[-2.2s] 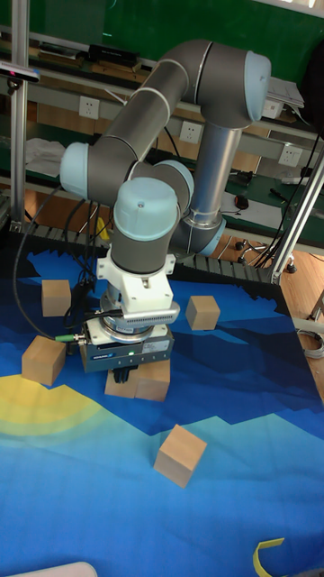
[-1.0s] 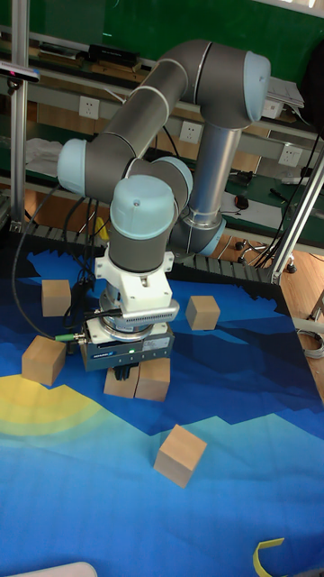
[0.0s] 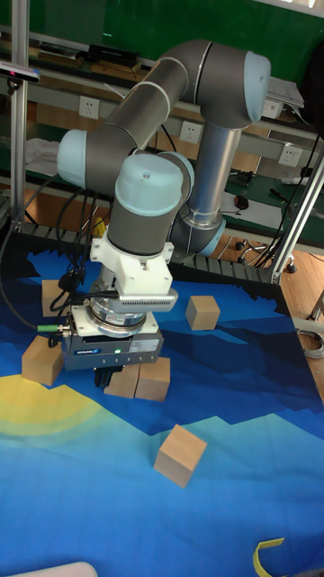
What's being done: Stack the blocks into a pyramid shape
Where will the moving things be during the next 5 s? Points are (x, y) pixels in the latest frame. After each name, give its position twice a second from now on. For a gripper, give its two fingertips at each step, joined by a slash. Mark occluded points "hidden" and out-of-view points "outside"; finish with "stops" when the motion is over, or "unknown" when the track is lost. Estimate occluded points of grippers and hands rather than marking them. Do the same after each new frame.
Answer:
robot gripper: (98, 387)/(105, 387) (107, 391)/(115, 391) (136, 390)/(143, 391) (110, 384)/(118, 384) (40, 370)/(49, 370) outside outside outside outside (0, 366)/(2, 367) (5, 357)/(11, 358)

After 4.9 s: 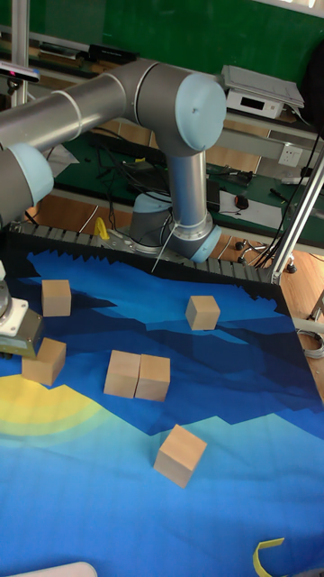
wooden block: (44, 360) (45, 361) (46, 361) (49, 362) (55, 364) (65, 366) (73, 368) (74, 368) (75, 368) stops
robot gripper: (3, 357)/(9, 358) (14, 354)/(21, 355) (22, 351)/(28, 352) (26, 349)/(32, 350) (32, 349)/(38, 350) (42, 352)/(48, 353) (50, 355)/(56, 356) (51, 357)/(57, 359) (51, 360)/(57, 362) (52, 362)/(58, 364) (54, 365)/(60, 367)

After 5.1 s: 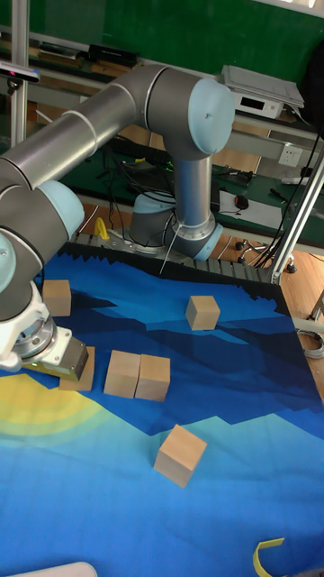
wooden block: (77, 369) (78, 369) (79, 369) (80, 369) (82, 367) (85, 368) (87, 368) (88, 369) (88, 369) (90, 369) (92, 369)
robot gripper: (54, 365)/(60, 367) (54, 360)/(60, 362) (55, 355)/(61, 356) (55, 349)/(61, 351) (61, 350)/(67, 351) (64, 351)/(70, 352) (66, 352)/(72, 354) (64, 357)/(70, 359) (62, 362)/(68, 364) (65, 362)/(71, 363) (67, 361)/(73, 363)

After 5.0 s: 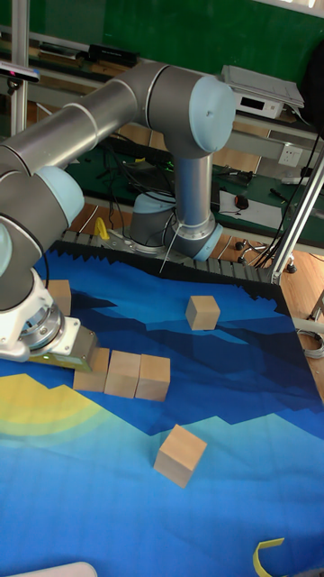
robot gripper: (67, 361)/(73, 363) (70, 357)/(76, 359) (72, 353)/(78, 355) (74, 352)/(80, 354) (76, 352)/(82, 353) (68, 355)/(74, 357) (62, 359)/(69, 361) (66, 366)/(73, 368) (70, 373)/(77, 375) (90, 386)/(97, 387) (110, 399)/(117, 400)

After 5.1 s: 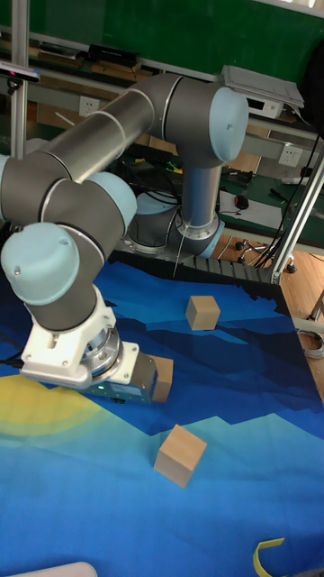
robot gripper: (114, 401)/(121, 403) (119, 398)/(126, 400) (124, 395)/(131, 397) (126, 392)/(133, 394) (127, 390)/(134, 392) (124, 392)/(131, 393) (121, 393)/(128, 394) (105, 386)/(112, 388) (90, 380)/(96, 381) (77, 375)/(84, 376) (63, 390)/(70, 391)

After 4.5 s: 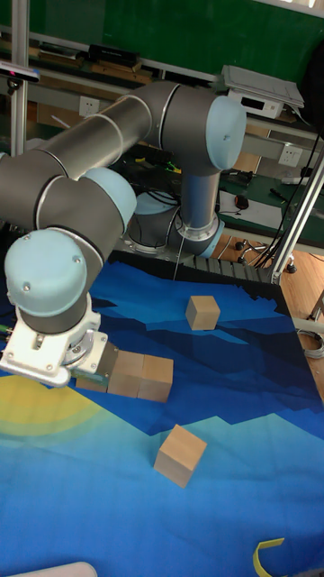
robot gripper: (77, 375)/(84, 376) (63, 390)/(70, 391) (49, 405)/(57, 407) (35, 418)/(44, 419) (20, 419)/(29, 421) (5, 421)/(14, 423) (10, 423)/(19, 424) (16, 425)/(26, 427) (26, 429)/(36, 431) (39, 409)/(49, 410) (45, 394)/(54, 394)

